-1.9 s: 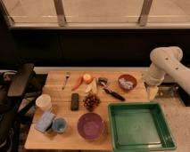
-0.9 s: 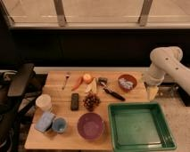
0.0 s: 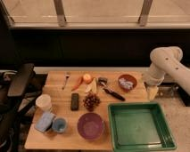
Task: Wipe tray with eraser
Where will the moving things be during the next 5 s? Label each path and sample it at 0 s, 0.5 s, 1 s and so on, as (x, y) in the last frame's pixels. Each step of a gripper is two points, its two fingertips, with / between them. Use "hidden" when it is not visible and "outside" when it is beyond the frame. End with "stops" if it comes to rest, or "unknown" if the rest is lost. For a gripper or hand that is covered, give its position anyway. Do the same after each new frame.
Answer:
robot's right gripper: (149, 100)/(140, 84) (146, 98)/(134, 83) (130, 94)/(115, 82) (113, 99)/(95, 89) (113, 99)/(95, 89) (104, 96)/(85, 89) (89, 92)/(70, 88) (82, 91)/(64, 88) (83, 92)/(64, 89) (78, 96)/(60, 96) (79, 101)/(61, 101)

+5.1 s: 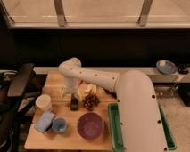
black eraser: (75, 102) (75, 102) (76, 102) (77, 99) (77, 93) (76, 87) (84, 87) (96, 95) (106, 103) (112, 108) (117, 111)
robot's right gripper: (80, 102)/(62, 102) (82, 106)/(64, 105) (79, 108)/(68, 107) (75, 107)/(73, 107) (75, 104)/(73, 104) (74, 92)/(73, 92) (83, 91)/(81, 90) (96, 99)/(94, 99) (107, 108)/(105, 107) (107, 108)/(105, 107) (113, 112)/(111, 111)

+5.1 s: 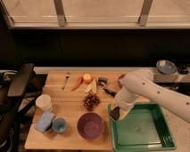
black eraser: (118, 112) (131, 119) (131, 122) (132, 122) (135, 123) (136, 124) (134, 123) (132, 126) (135, 128) (142, 124) (137, 124)
robot's right gripper: (116, 114)/(114, 112) (128, 122)/(127, 120) (129, 124)/(128, 123) (130, 125)/(128, 123) (133, 127)/(131, 125) (134, 126)/(133, 125) (132, 126)/(131, 124) (129, 127)/(127, 125) (133, 135)/(132, 133) (142, 129)/(140, 127) (135, 125)/(134, 123)

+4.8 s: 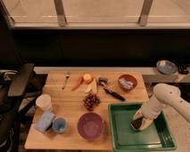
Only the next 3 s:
black eraser: (140, 122) (133, 127) (134, 130) (140, 127) (135, 123) (128, 126) (129, 129)
robot's right gripper: (138, 125)/(137, 123) (128, 127)/(127, 125) (130, 134)/(129, 132) (141, 129)/(140, 127) (134, 125)/(132, 123) (124, 129)/(122, 127) (133, 132)/(131, 130)

